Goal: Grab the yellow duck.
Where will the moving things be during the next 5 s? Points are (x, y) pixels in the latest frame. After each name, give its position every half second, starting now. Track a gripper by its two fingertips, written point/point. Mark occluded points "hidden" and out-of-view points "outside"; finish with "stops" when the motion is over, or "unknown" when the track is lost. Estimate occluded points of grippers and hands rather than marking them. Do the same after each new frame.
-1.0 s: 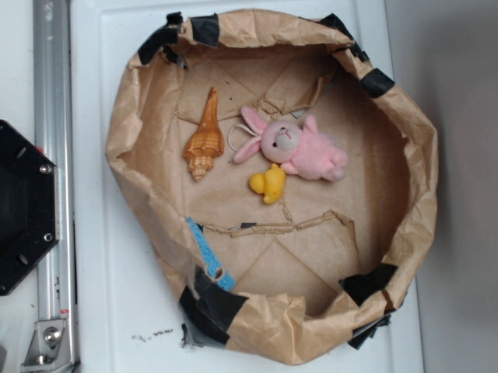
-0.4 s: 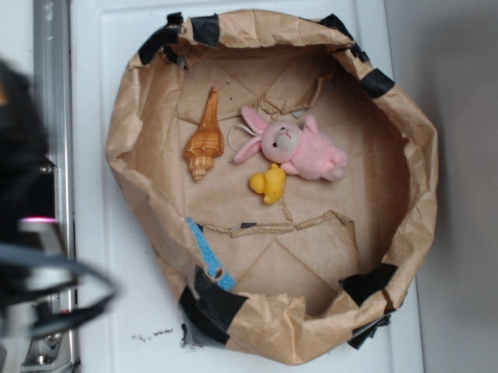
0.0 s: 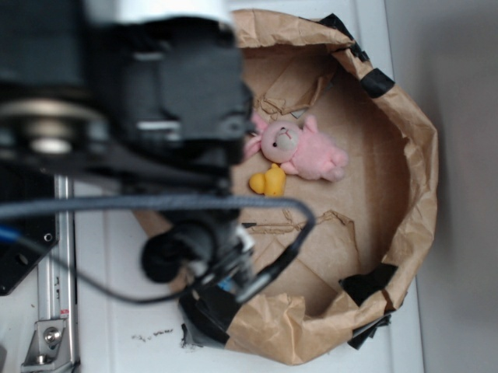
yellow rubber duck: (268, 183) hidden hidden (268, 183) (268, 183) hidden hidden hidden hidden (275, 201) (275, 201)
pink plush bunny: (296, 147) (296, 147) (296, 147) (296, 147) (296, 147) (296, 147) hidden hidden (307, 131) stops
black robot gripper: (160, 175)/(195, 117) (218, 167)/(253, 113) (225, 167)/(259, 114) (242, 167)/(273, 116) (225, 163)/(254, 114) (223, 170)/(246, 123) (263, 183)/(284, 137) (301, 195)/(322, 148) (310, 196)/(331, 149) (278, 180)/(300, 134) (277, 180)/(301, 134)

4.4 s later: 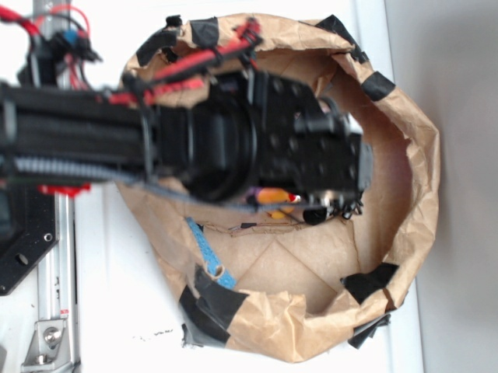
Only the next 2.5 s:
black robot gripper: (278, 180)/(300, 134) (277, 180)/(301, 134) (277, 180)/(302, 134) (271, 185)/(296, 139) (261, 194)/(286, 149) (254, 200)/(279, 157)

